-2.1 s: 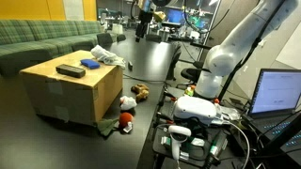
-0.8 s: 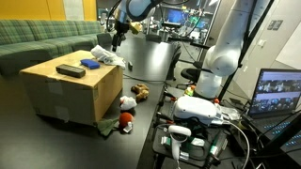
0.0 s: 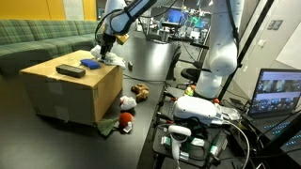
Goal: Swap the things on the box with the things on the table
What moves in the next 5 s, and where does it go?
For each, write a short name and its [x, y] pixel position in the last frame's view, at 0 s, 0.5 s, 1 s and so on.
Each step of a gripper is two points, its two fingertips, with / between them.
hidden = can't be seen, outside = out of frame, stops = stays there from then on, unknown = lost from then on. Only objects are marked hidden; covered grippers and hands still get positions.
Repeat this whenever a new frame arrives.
white cloth: [108, 57] [108, 58] [108, 56] [121, 59] [134, 63] [146, 67] [153, 75] [150, 78] [148, 83] [148, 86] [148, 86]
gripper: [108, 53]/[103, 59] [105, 57]/[102, 61] [106, 56]/[105, 57] [119, 47]/[118, 48] [137, 48]/[136, 49] [148, 60]/[147, 62] [156, 68]/[155, 70] [153, 72]/[152, 73] [149, 74]/[147, 76] [149, 73]/[143, 78] [146, 80]/[140, 86]

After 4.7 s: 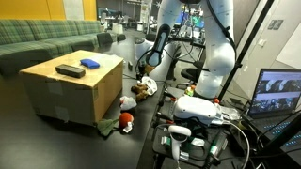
brown plush toy: [140, 92] [140, 92] [140, 92] [140, 92] [140, 92] [140, 90] [139, 83] [135, 68] [125, 55] [114, 50] [108, 54]
gripper: [148, 76]/[141, 82] [145, 83]/[139, 88] [141, 88]/[136, 93] [141, 88]/[136, 93] [139, 91]/[136, 94] [138, 92]/[138, 93] [138, 86]/[137, 86] [132, 67]/[132, 68] [122, 53]/[122, 54] [111, 50]/[111, 50] [105, 55]/[104, 55]

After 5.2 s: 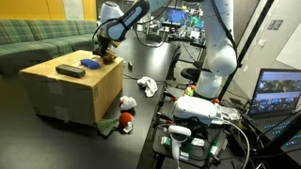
blue sponge: [90, 64] [90, 64] [90, 64] [90, 64] [86, 66] [86, 66] [86, 66] [86, 66] [85, 66] [84, 64] [89, 55]
gripper: [103, 56]/[102, 56] [99, 47]/[95, 52] [98, 46]/[89, 51] [101, 54]/[91, 59] [98, 57]/[86, 61] [94, 56]/[82, 59] [90, 58]/[78, 62] [92, 61]/[80, 66] [90, 67]/[82, 70] [88, 67]/[83, 69] [91, 59]/[90, 60]

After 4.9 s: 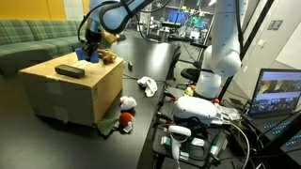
blue sponge: [87, 55] [105, 54] [126, 62] [131, 72] [137, 82] [136, 87] [135, 92] [133, 96] stops
gripper: [89, 60]/[88, 61] [107, 58]/[106, 59] [127, 66]/[126, 67] [138, 77]/[138, 78] [139, 84]/[139, 86] [134, 89]/[134, 90] [133, 88]/[130, 94] [132, 86]/[128, 93] [130, 92]/[127, 99] [129, 95]/[126, 102] [128, 100]/[126, 107]

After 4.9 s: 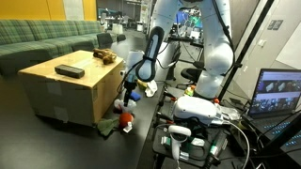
white plush chicken: [126, 106] [126, 107] [127, 104] [127, 92] [126, 80] [114, 69] [102, 58] [90, 50] [86, 52] [82, 53] [80, 54]
gripper: [128, 99]/[126, 106] [129, 105]/[128, 111] [129, 105]/[129, 107] [129, 103]/[129, 103] [129, 83]/[129, 84] [121, 56]/[121, 56] [105, 49]/[105, 49] [90, 54]/[90, 54] [84, 58]/[82, 60] [86, 50]/[79, 55] [84, 41]/[75, 47]

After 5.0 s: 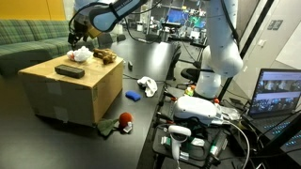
black rectangular eraser: [70, 71] [70, 71] [70, 71] [70, 71] [70, 71] [66, 72] [76, 69] [89, 66] [116, 79] [130, 98] [131, 103]
gripper: [84, 41]/[75, 47] [79, 50]/[68, 58] [78, 65]/[67, 74] [79, 70]/[70, 79] [78, 70]/[70, 79] [76, 72]/[71, 78] [80, 70]/[76, 75] [96, 65]/[94, 70] [122, 77]/[123, 83] [136, 94]/[138, 100] [136, 102]/[138, 110]

